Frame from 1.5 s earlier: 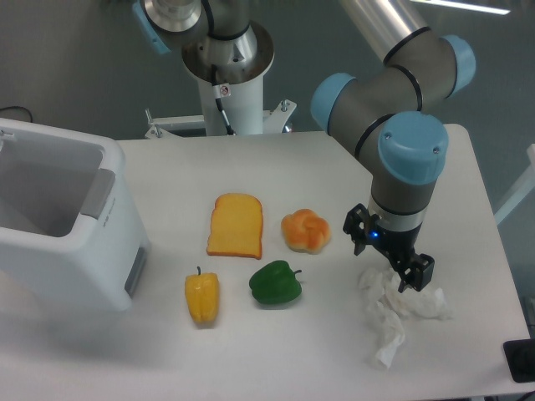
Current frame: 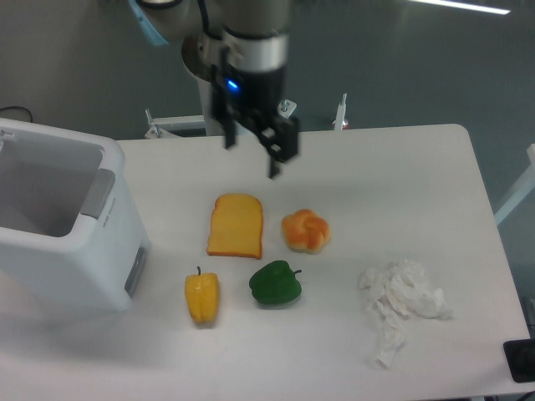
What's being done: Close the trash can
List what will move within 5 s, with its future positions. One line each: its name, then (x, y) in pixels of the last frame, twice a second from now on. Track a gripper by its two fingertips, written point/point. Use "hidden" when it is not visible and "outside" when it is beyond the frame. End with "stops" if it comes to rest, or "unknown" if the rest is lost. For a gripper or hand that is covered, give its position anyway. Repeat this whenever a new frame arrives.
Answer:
white trash can lid: hidden hidden hidden hidden hidden hidden hidden hidden (6, 115) (22, 165) (36, 178)
gripper: (280, 177)/(238, 150) (161, 123)/(121, 97) (70, 105)/(32, 73) (17, 99)/outside outside outside outside (0, 117)/outside (56, 147)/outside (98, 177)/(36, 157) (124, 203)/(65, 187)

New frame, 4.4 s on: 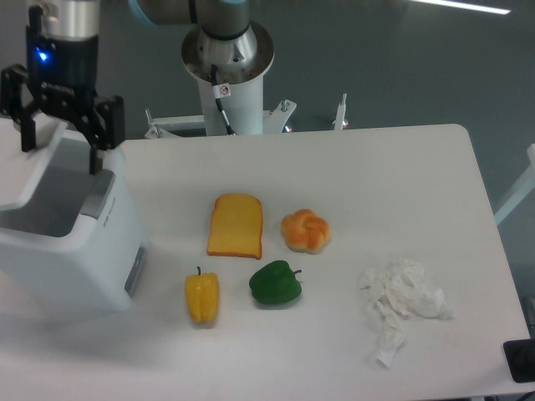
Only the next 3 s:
white trash can lid: (18, 162) (35, 177) (39, 181) stops
gripper: (93, 169)/(30, 148) (118, 198)/(58, 181) (134, 207)/(77, 190) (138, 211)/(81, 196) (150, 204)/(85, 190) (313, 235)/(253, 222) (391, 263)/(340, 240)

